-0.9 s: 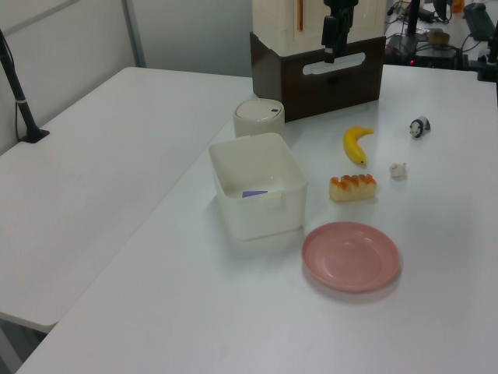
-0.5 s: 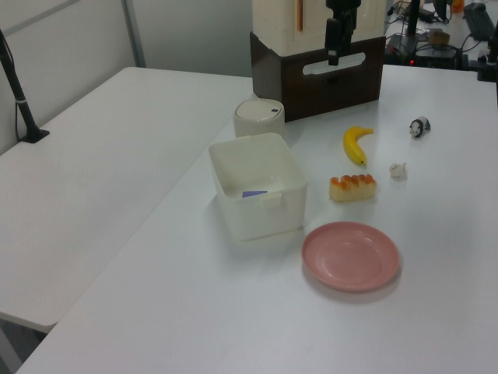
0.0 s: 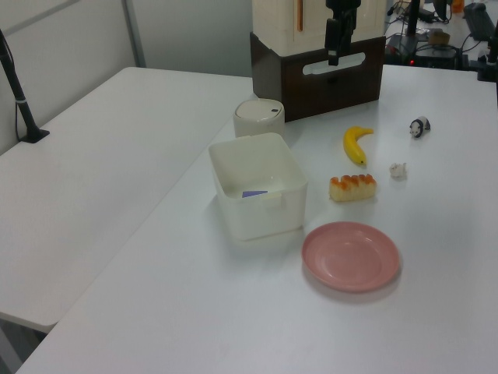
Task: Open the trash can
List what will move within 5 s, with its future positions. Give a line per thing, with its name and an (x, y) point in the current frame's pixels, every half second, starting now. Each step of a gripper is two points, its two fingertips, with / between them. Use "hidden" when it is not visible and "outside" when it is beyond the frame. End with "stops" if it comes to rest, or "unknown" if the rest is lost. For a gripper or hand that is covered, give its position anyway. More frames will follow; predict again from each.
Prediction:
gripper: (345, 52)/(333, 64) (344, 52)/(333, 65) (344, 52)/(333, 65) (344, 52)/(333, 65) (344, 52)/(333, 65) (344, 53)/(333, 65) (326, 62)/(321, 68) (293, 71)/(293, 71) (282, 80)/(282, 80) (274, 96)/(274, 96) (274, 97)/(274, 97)

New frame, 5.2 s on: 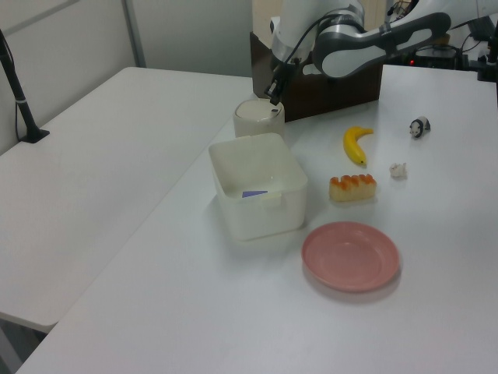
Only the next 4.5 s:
gripper: (274, 101)/(274, 102) (275, 106)/(275, 106) (275, 106)/(274, 106) (275, 106)/(275, 106) (275, 105)/(274, 106) (270, 88)/(270, 88) (283, 67)/(283, 67) (319, 77)/(318, 77) (326, 62)/(319, 67) (330, 55)/(316, 66)

